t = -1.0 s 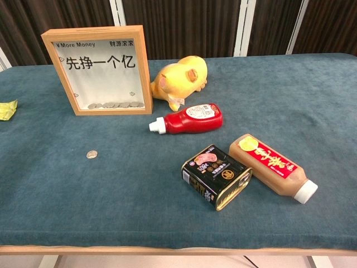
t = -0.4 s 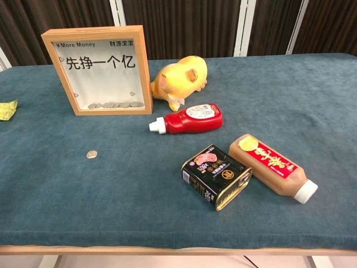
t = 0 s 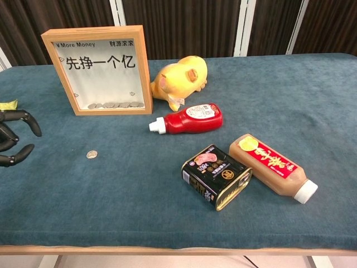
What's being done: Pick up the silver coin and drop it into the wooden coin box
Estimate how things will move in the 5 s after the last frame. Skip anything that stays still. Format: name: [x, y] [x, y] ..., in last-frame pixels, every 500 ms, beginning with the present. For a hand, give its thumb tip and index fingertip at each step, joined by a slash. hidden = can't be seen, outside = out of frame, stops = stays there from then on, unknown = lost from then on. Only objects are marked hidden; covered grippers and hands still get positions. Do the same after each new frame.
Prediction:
silver coin: [92, 155] [92, 155] [92, 155] [92, 155] [92, 155] [92, 155] [92, 155] [92, 153] [85, 155] [83, 152] [74, 111]
left robot hand: [32, 146]/[40, 135] [70, 156]/[78, 145] [80, 161]/[88, 148] [81, 162]/[89, 150] [84, 161]/[91, 150] [85, 160]/[92, 151] [86, 160]/[92, 152] [86, 159]/[93, 152] [86, 158]/[87, 153] [84, 154]/[85, 150] [74, 115]/[75, 108]

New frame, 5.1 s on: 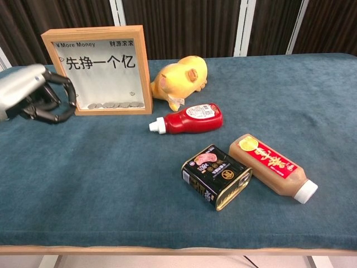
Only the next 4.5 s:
silver coin: [73, 104] [44, 8] hidden [80, 8] [86, 17] [89, 22] [89, 24] [91, 31] [99, 67] [107, 105]
left robot hand: [73, 109]/[73, 102] [46, 13]/[44, 3] outside [81, 13]/[80, 3] [88, 20]/[86, 11] [90, 25]/[89, 17] [90, 27]/[90, 18] [89, 27]/[91, 20] [88, 23]/[94, 21] [89, 10]/[96, 4]

